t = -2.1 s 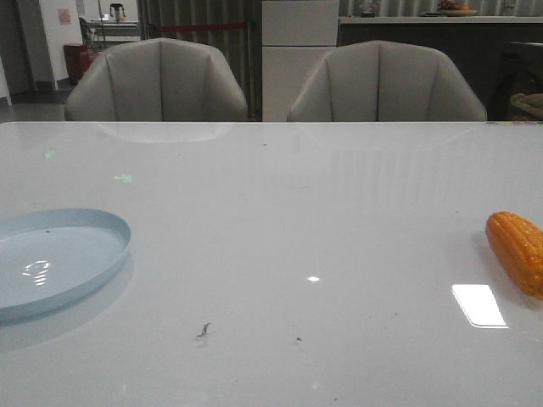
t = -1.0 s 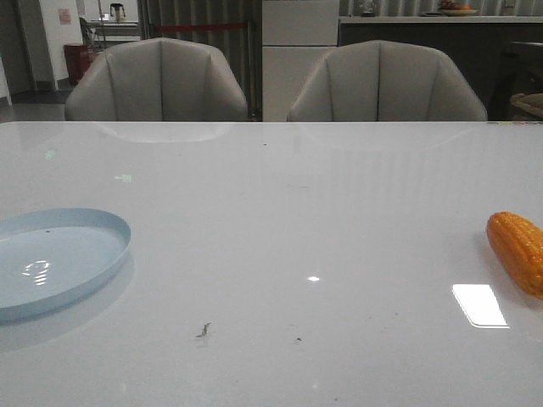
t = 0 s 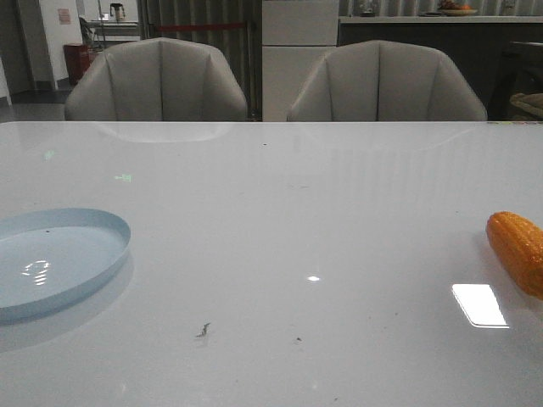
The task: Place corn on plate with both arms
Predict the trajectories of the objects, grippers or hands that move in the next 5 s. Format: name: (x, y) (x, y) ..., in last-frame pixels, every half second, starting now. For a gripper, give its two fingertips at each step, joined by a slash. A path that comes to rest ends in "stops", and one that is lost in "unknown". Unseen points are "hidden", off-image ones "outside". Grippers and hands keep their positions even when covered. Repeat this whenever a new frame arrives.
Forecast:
light blue plate: (36, 264) (36, 264) (36, 264) (36, 264) (40, 253) (52, 225) (140, 128) (241, 153) (279, 228) (274, 246) (270, 259)
robot's left gripper: outside outside outside outside outside outside (51, 95)/(62, 90) (169, 146)/(179, 142) (198, 220)/(209, 218) (184, 212)/(220, 207) (141, 42)/(176, 47)

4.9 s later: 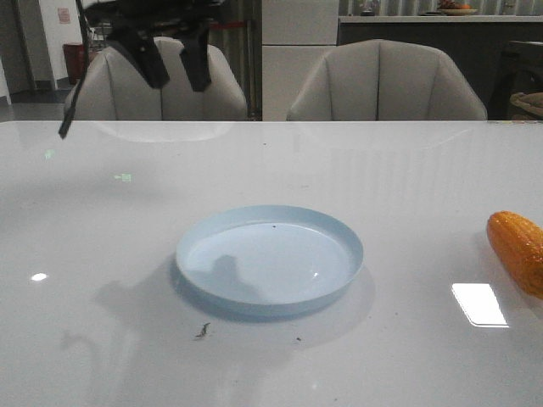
orange corn cob: (524, 255) (524, 255) (524, 255) (525, 255) (511, 224) (476, 155) (346, 141) (292, 207) (282, 235) (280, 244) (280, 244)
robot's left gripper: (163, 80)/(196, 83) outside outside outside outside outside outside outside stops
robot's right gripper: outside outside (500, 187)/outside (498, 231)/outside (495, 256)/outside (454, 164)/(496, 163) (296, 123)/(333, 117) (241, 216)/(279, 208) (239, 242)/(283, 232) (264, 84)/(311, 85) outside

